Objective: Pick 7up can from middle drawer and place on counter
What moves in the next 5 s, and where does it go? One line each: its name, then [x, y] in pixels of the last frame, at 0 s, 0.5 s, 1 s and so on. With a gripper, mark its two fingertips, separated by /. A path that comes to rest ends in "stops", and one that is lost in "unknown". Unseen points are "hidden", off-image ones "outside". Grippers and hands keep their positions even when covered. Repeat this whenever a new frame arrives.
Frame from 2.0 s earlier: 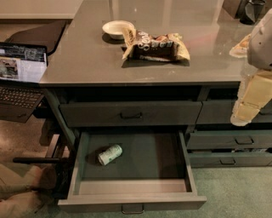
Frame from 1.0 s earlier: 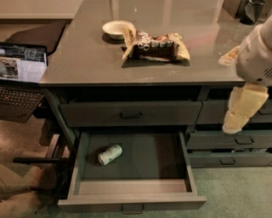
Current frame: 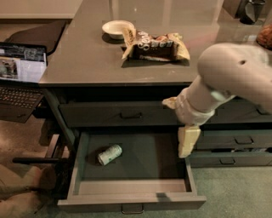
robot gripper: [163, 102]/[181, 157] [155, 118]/[176, 166] [147, 128]/[166, 173] [139, 135]/[154, 180] [131, 140]/[140, 184] [119, 141]/[125, 182] [117, 139]/[124, 180] [113, 136]/[121, 175] [109, 138]/[117, 175] [106, 139]/[113, 175] [105, 138]/[109, 174]

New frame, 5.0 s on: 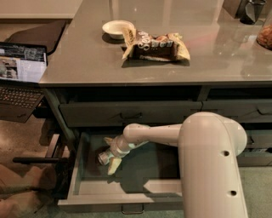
7up can: [110, 155] [110, 155] [110, 155] [111, 157] [115, 161] [120, 163] [124, 164] [121, 148] [110, 123] [96, 97] [81, 81]
robot gripper: [105, 138]/[109, 174] [106, 141]/[108, 172] [105, 145]/[107, 168] [106, 150]/[108, 166] [110, 153]/[113, 170] [114, 156]/[118, 174] [117, 156]/[123, 176] [114, 139]/[122, 161] [103, 110]/[114, 138] [88, 82]/[101, 114] [72, 65]/[87, 99]

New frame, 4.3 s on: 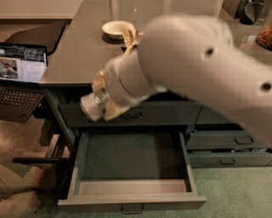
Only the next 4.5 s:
7up can: [101, 103] [86, 86] [71, 70] [63, 60] [68, 63] [74, 66] [77, 62] [79, 56] [83, 52] [88, 48]
robot gripper: [94, 87]/[106, 119] [78, 70]/[92, 104] [62, 53]/[78, 88] [53, 43]/[70, 78] [59, 49]/[72, 78] [66, 54]/[75, 78] [70, 50]/[77, 73] [73, 44]/[78, 67] [72, 36]/[80, 68] [71, 26]/[83, 72]

